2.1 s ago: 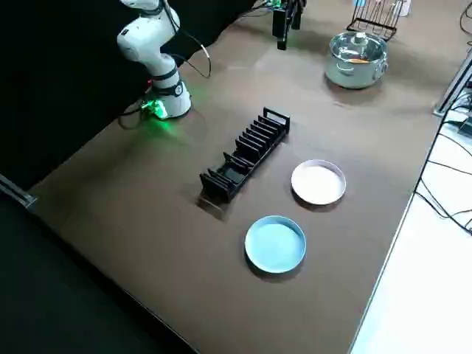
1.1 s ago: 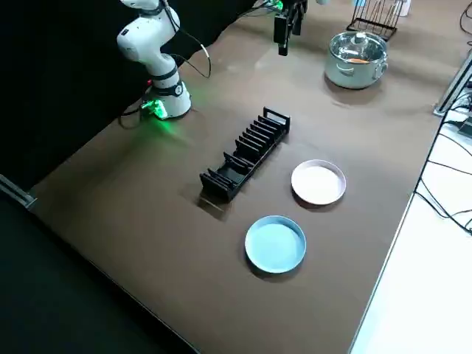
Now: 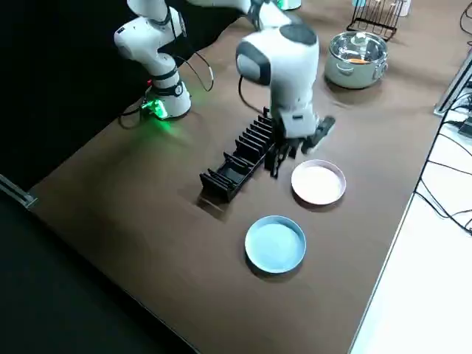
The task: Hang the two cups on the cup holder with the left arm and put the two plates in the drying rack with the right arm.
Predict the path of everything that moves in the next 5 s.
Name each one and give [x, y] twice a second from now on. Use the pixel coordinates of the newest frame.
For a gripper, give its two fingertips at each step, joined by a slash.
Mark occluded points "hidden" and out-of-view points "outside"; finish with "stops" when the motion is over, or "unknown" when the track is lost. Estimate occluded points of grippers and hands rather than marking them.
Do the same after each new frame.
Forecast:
light blue plate: [275, 244] [275, 244] [275, 244] [275, 244] [275, 240] [272, 208] [269, 175] [253, 152] [240, 145] [232, 151] [228, 155]
light blue cup: [360, 1] [360, 1] [361, 0] [362, 0] [363, 0] hidden hidden hidden hidden hidden [386, 1]
robot's right gripper: [275, 176]/[290, 159] [260, 229]/[274, 214] [246, 266]/[259, 255] [249, 264]/[259, 257] [252, 263]/[254, 262] [262, 243]/[263, 242] [261, 207]/[262, 206] [259, 153]/[259, 152] [241, 158]/[241, 157] [231, 164]/[231, 164] [238, 160]/[237, 160]

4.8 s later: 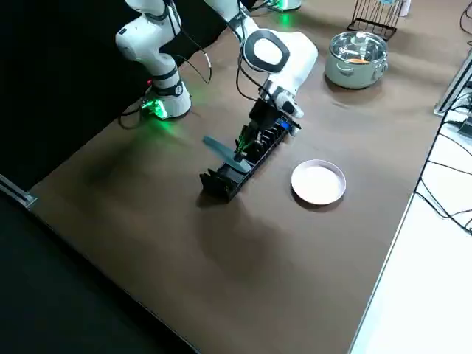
light blue plate: [227, 154] [230, 157] [232, 160] [228, 165] [224, 170] stops
robot's left gripper: outside outside outside outside outside outside [404, 5]/outside [408, 3]/outside outside outside outside
robot's right gripper: [238, 160]/[238, 159] [238, 163]/[238, 163] [244, 164]/[244, 164] [245, 167]/[244, 165] [254, 168]/[252, 162] [283, 154]/[286, 146] [292, 191]/[302, 181] [294, 197]/[305, 191] [301, 195]/[303, 194] [301, 192]/[304, 191] [303, 179]/[303, 179]

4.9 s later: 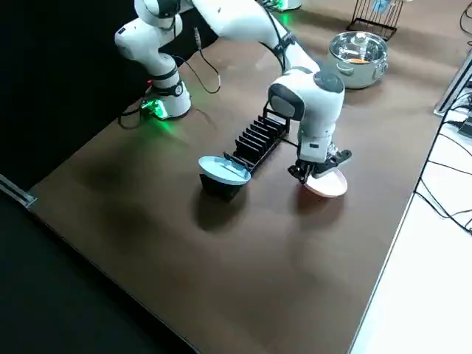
pale pink plate: [322, 178] [294, 161] [273, 149] [254, 139] [241, 133] [242, 138] [242, 142] [240, 147] [238, 153] stops
white cup: [406, 0] [405, 0] [402, 2] [399, 6] [397, 9] stops
robot's left gripper: outside outside outside [410, 1]/outside outside outside outside outside outside outside outside
robot's right gripper: [303, 181]/[304, 181] [290, 163]/[291, 162] [262, 155]/[263, 155] [252, 139]/[252, 139] [250, 129]/[249, 129] [251, 133]/[251, 133] [252, 140]/[252, 140] [255, 143]/[255, 143] [256, 143]/[255, 142] [263, 141]/[262, 139] [288, 115]/[291, 109]

